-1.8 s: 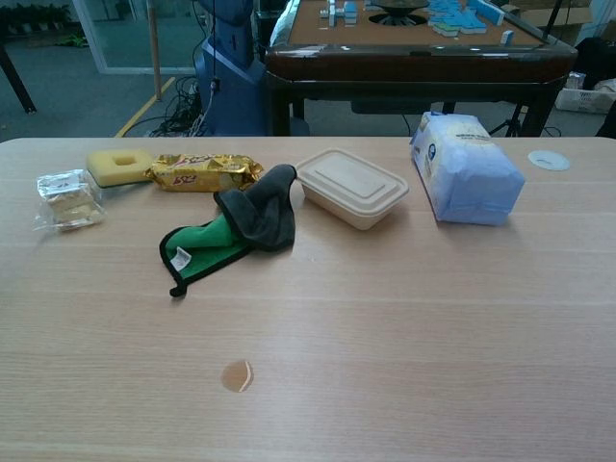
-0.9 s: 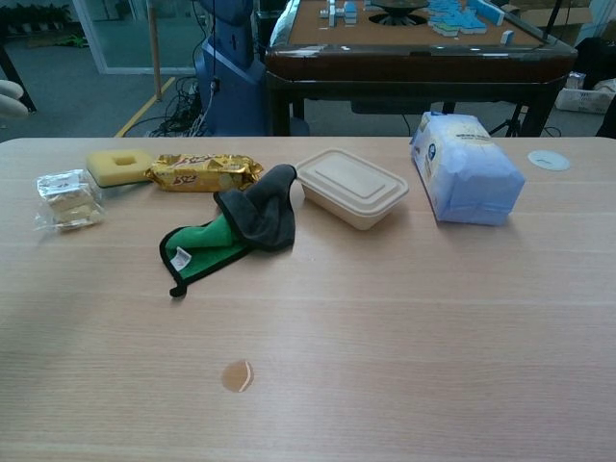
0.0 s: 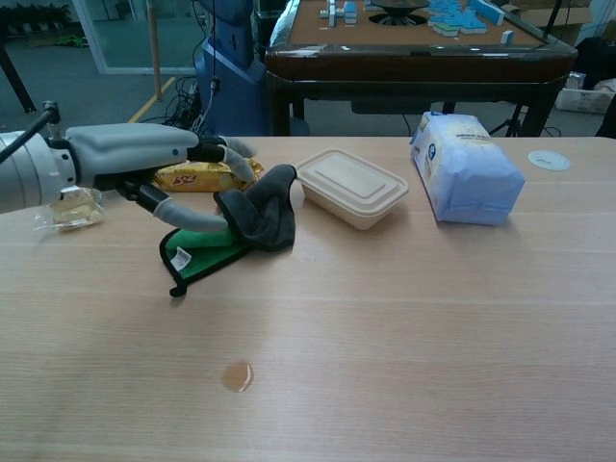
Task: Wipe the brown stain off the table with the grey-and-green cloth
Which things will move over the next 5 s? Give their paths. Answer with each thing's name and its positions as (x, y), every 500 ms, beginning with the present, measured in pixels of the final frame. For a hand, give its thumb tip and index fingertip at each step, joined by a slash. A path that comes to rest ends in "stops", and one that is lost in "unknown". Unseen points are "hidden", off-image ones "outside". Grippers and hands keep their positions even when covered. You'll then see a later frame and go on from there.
grey-and-green cloth: (236, 227) (236, 227) (236, 227) (215, 246) (201, 259) (201, 261) (199, 263) (183, 262) (165, 265) (177, 309) (220, 375)
grey five-fingered robot hand: (226, 225)/(252, 179) (258, 243)/(269, 201) (243, 260)/(256, 214) (214, 268)/(213, 233) (193, 259)/(190, 231) (200, 266)/(221, 220) (207, 276)/(244, 218) (192, 264)/(204, 225) (170, 260)/(166, 229) (174, 305)/(171, 268) (218, 377)/(222, 339)

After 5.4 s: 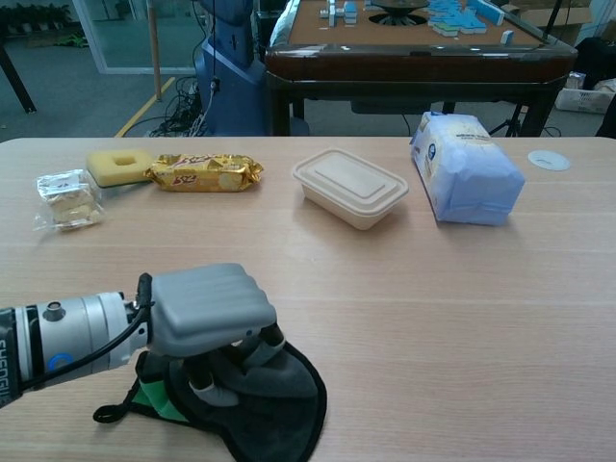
grey-and-green cloth: (234, 397) (189, 347) (199, 365) (229, 395) (217, 322) (199, 244) (204, 244) stops
grey five-fingered robot hand: (236, 400)/(244, 367) (198, 343)/(204, 316) (210, 373)/(219, 343) (236, 400)/(247, 368) (224, 314)/(228, 284) (203, 223)/(208, 187) (179, 213)/(212, 145) (100, 202)/(126, 122) (0, 207)/(5, 125) outside outside

